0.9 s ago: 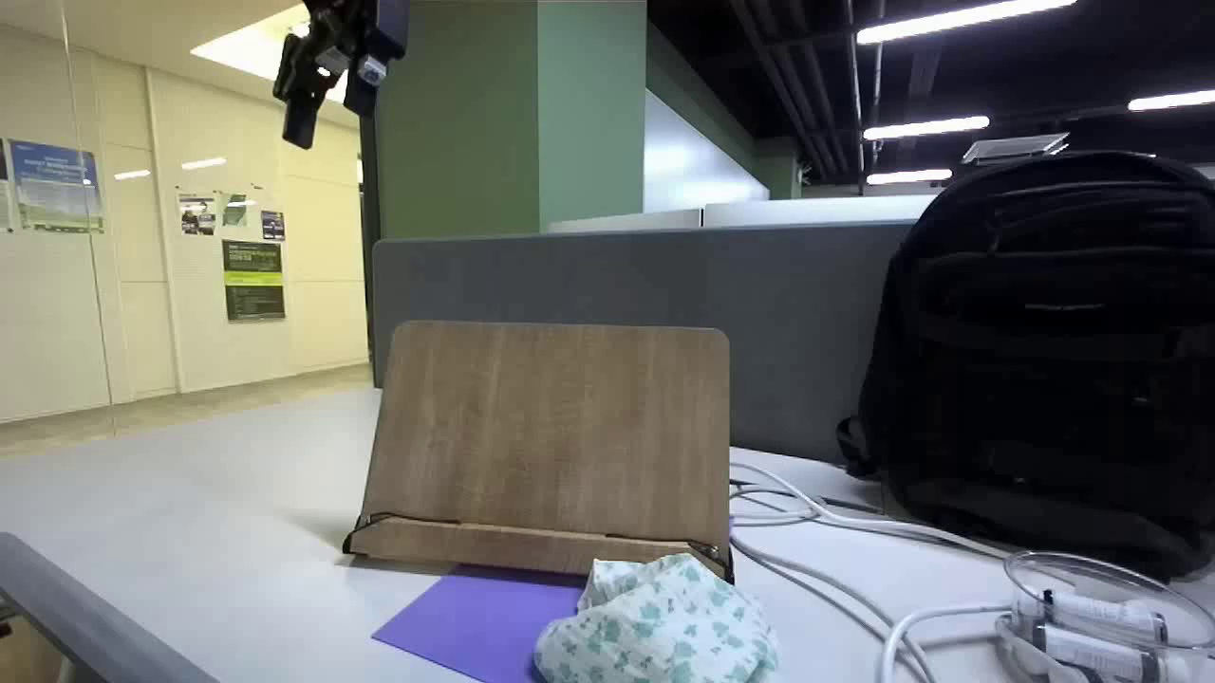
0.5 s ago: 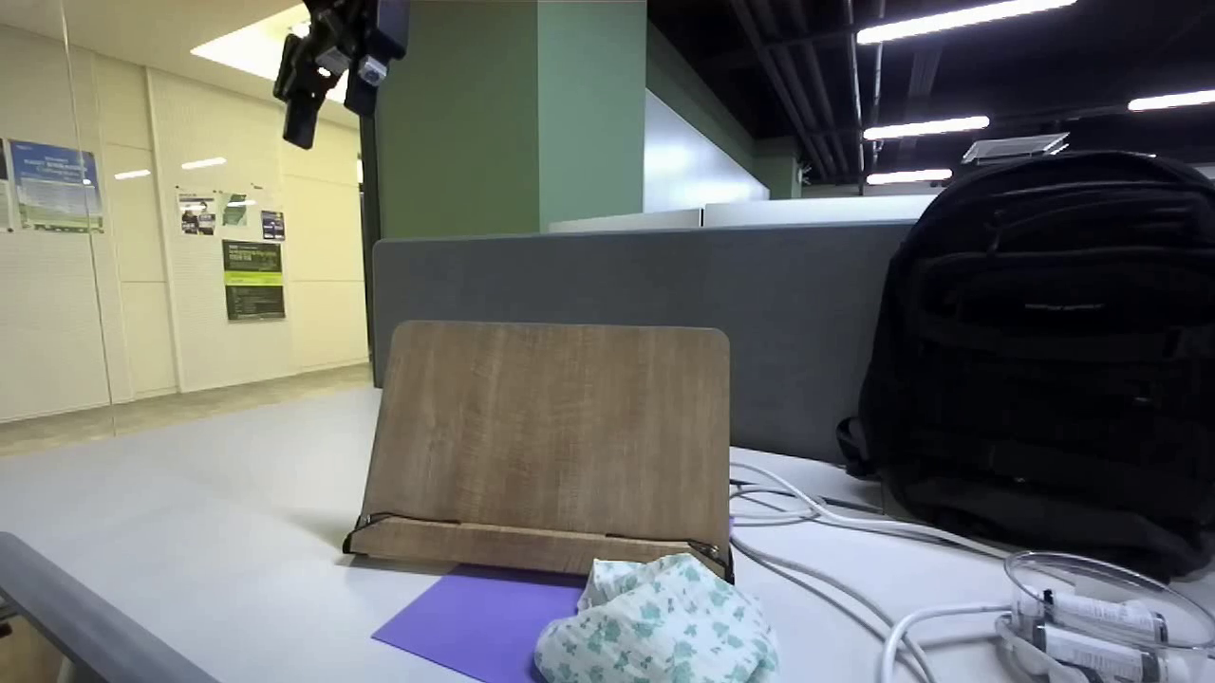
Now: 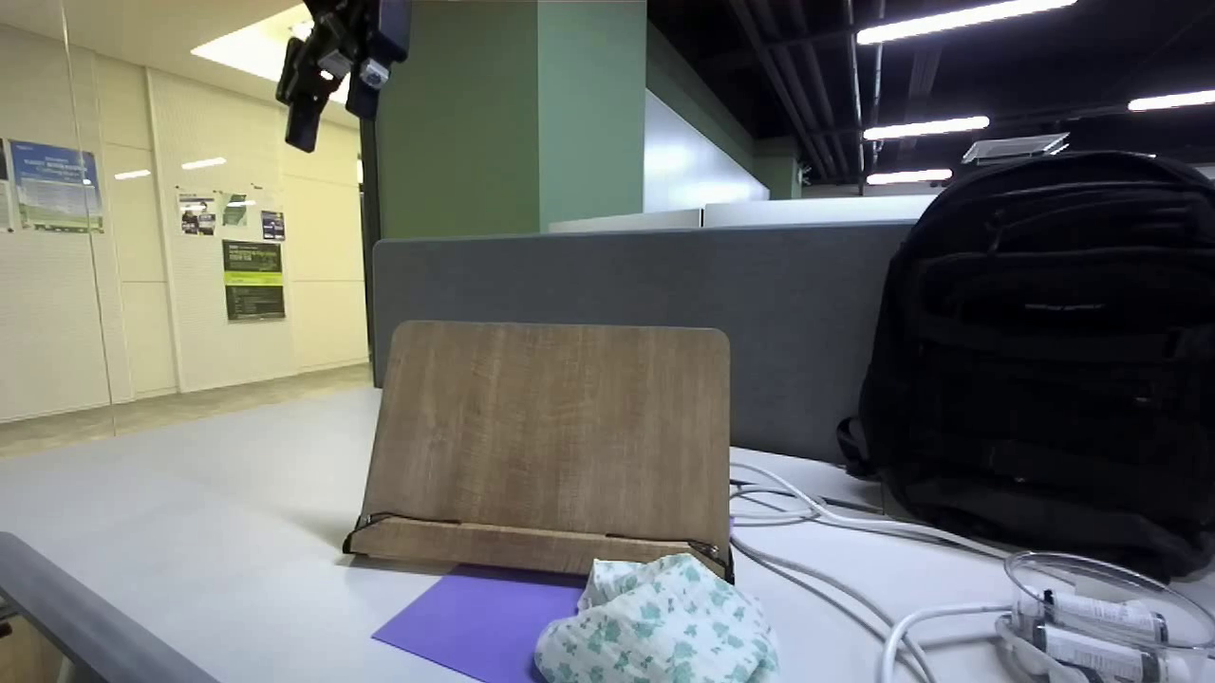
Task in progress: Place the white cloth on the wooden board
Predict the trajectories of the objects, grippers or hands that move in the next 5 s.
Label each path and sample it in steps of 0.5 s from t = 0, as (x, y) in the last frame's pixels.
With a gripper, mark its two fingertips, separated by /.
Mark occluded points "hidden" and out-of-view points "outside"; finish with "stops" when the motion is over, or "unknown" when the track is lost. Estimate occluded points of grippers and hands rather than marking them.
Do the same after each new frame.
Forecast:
gripper: (361, 120)/(303, 148) (447, 219)/(396, 232) (506, 285)/(457, 286) (601, 300)/(534, 313) (669, 406)/(589, 408) (641, 531)/(570, 502) (648, 600)/(580, 556) (686, 633)/(612, 586) (687, 636)/(624, 598) (651, 628)/(626, 612) (616, 594)/(615, 593)

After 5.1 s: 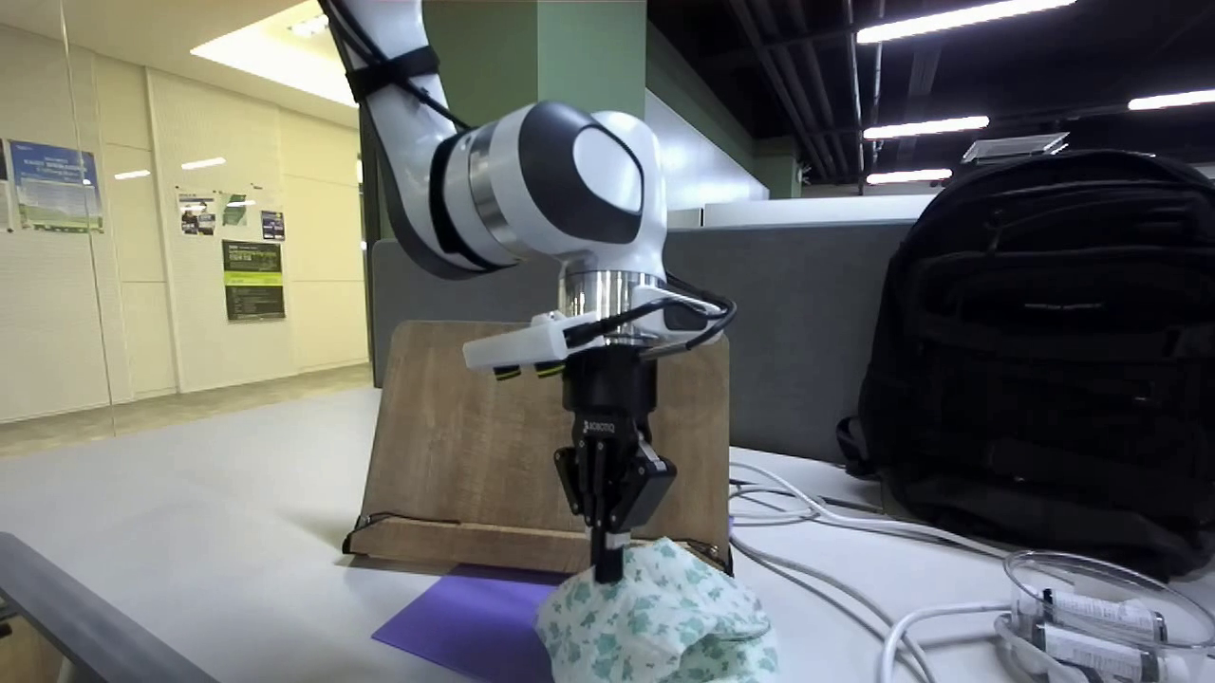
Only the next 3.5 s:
white cloth with green print: (657, 619) (616, 503) (592, 392) (587, 355) (597, 353) (602, 362) (602, 368) (609, 379)
gripper: (611, 580)/(610, 580) (587, 396)/(585, 396) (583, 278)/(582, 278) (578, 250)/(577, 250) (602, 257)/(602, 257) (623, 283)/(623, 283) (624, 300)/(621, 299) (625, 281)/(614, 275)

